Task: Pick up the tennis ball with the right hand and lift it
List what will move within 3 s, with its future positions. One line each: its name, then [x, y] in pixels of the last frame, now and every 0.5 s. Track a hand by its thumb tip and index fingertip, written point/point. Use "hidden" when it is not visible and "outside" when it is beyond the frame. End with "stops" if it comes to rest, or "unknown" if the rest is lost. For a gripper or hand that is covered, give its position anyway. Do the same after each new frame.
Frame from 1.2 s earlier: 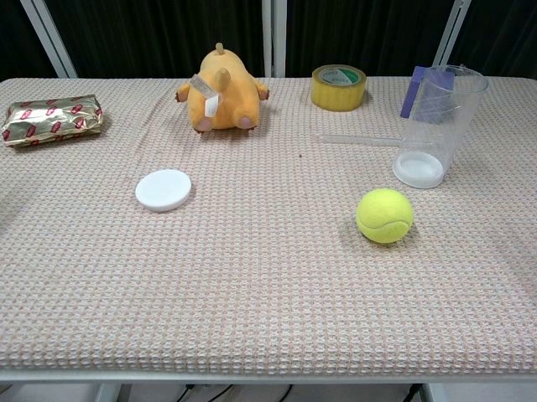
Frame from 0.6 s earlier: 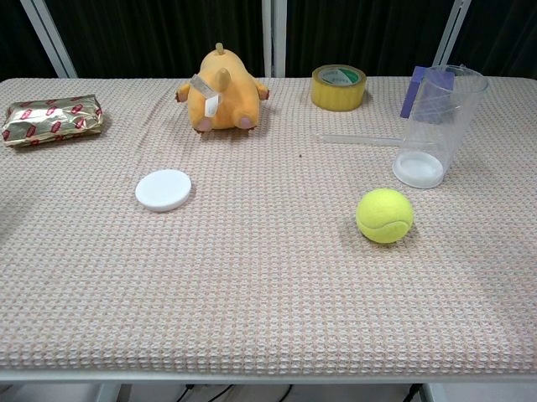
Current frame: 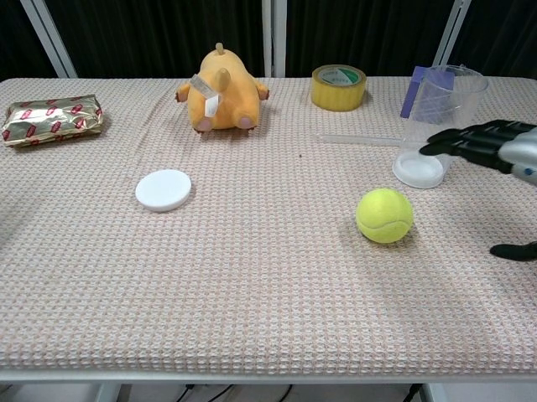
yellow tennis ball: [384, 216] [384, 216] [384, 216] [378, 190] [458, 4] [474, 31] [464, 65]
robot hand: [492, 250]/[421, 151] [412, 258]/[349, 175] [398, 244]/[348, 184] [389, 217]/[352, 170] [458, 39]/[436, 0] [474, 60]/[460, 0] [469, 92]/[441, 44]

